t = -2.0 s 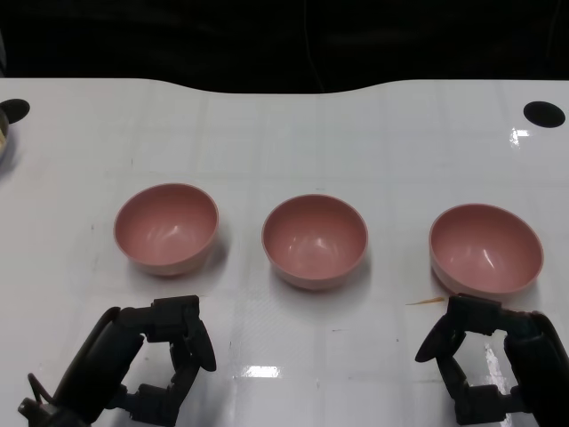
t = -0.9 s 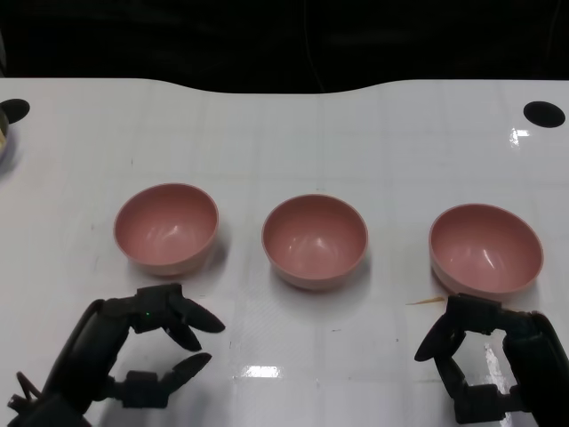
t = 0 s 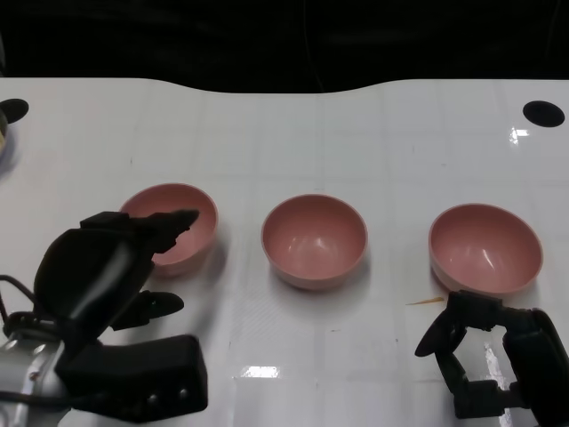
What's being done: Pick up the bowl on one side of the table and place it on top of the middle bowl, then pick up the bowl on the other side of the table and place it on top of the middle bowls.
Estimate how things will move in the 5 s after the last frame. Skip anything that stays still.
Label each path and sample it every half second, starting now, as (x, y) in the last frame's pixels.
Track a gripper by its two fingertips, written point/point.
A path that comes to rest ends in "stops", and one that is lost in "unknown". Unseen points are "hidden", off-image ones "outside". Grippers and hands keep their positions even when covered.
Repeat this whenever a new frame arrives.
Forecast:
pink bowl: (166, 230) (166, 230) (165, 229) (167, 218) (190, 183) (217, 163) (270, 169) (306, 201) (314, 231) stops
left gripper: (183, 304)/(198, 213) (190, 296)/(201, 218) (183, 290)/(195, 239) (187, 273)/(198, 233) (207, 241)/(216, 204) (230, 223)/(239, 187) (271, 229)/(284, 192) (299, 260)/(322, 219) (299, 282)/(345, 228) (306, 282)/(355, 193) (300, 303)/(349, 210)
right gripper: (438, 348)/(415, 355) (437, 350)/(414, 358) (434, 352)/(411, 359) (431, 351)/(408, 359) (429, 350)/(405, 357) (427, 348)/(403, 355) stops

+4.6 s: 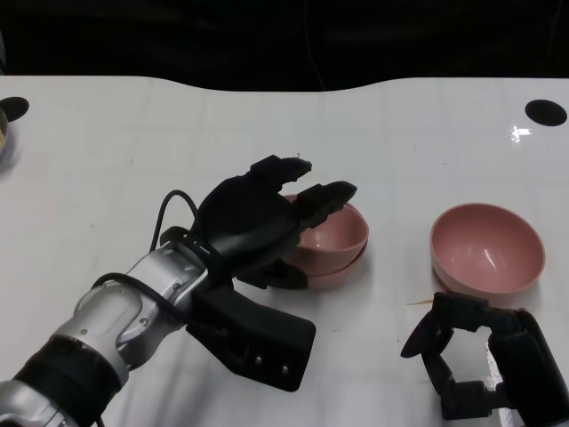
left gripper: (308, 282)/(357, 188) (299, 306)/(347, 214) (291, 329)/(338, 240) (287, 331)/(333, 237) (283, 312)/(321, 218) (255, 308)/(288, 254) (214, 328)/(246, 335) (196, 362)/(220, 384) (193, 363)/(214, 381) (197, 364)/(219, 380) (201, 365)/(223, 382)
right gripper: (424, 349)/(401, 356) (424, 348)/(401, 355) (424, 348)/(401, 355) (424, 348)/(401, 355) (424, 348)/(401, 355) (425, 348)/(402, 356) (426, 347)/(402, 355) (427, 337)/(402, 326) (434, 318)/(417, 242) (457, 323)/(440, 240) (463, 318)/(450, 253)

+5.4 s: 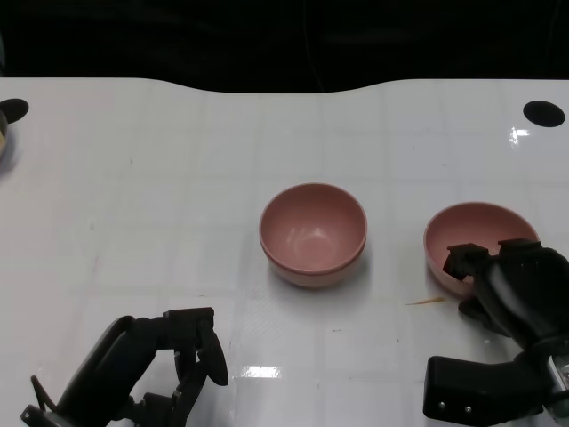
pink bowl: (482, 251) (457, 196) (397, 168) (349, 180) (316, 206) (308, 227) (309, 231) (308, 229) (309, 226) (311, 224) (313, 221)
left gripper: (204, 366)/(226, 384) (204, 366)/(226, 384) (205, 368)/(227, 387) (211, 371)/(233, 390) (217, 373)/(238, 392) stops
right gripper: (459, 307)/(451, 272) (430, 260)/(425, 234) (375, 234)/(372, 213) (337, 244)/(330, 220) (314, 261)/(296, 229) (307, 264)/(277, 200) (314, 265)/(283, 183) (324, 293)/(294, 211) (326, 303)/(297, 219) (326, 309)/(298, 223) (325, 315)/(299, 227)

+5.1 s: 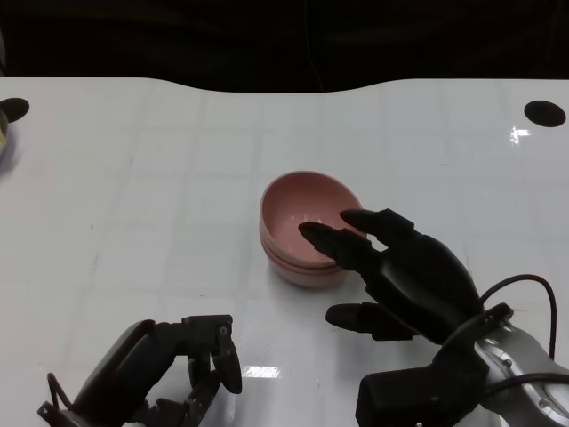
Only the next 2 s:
right gripper: (325, 316)/(299, 228) (357, 342)/(337, 241) (391, 350)/(369, 279) (425, 352)/(399, 322) (459, 355)/(429, 366)

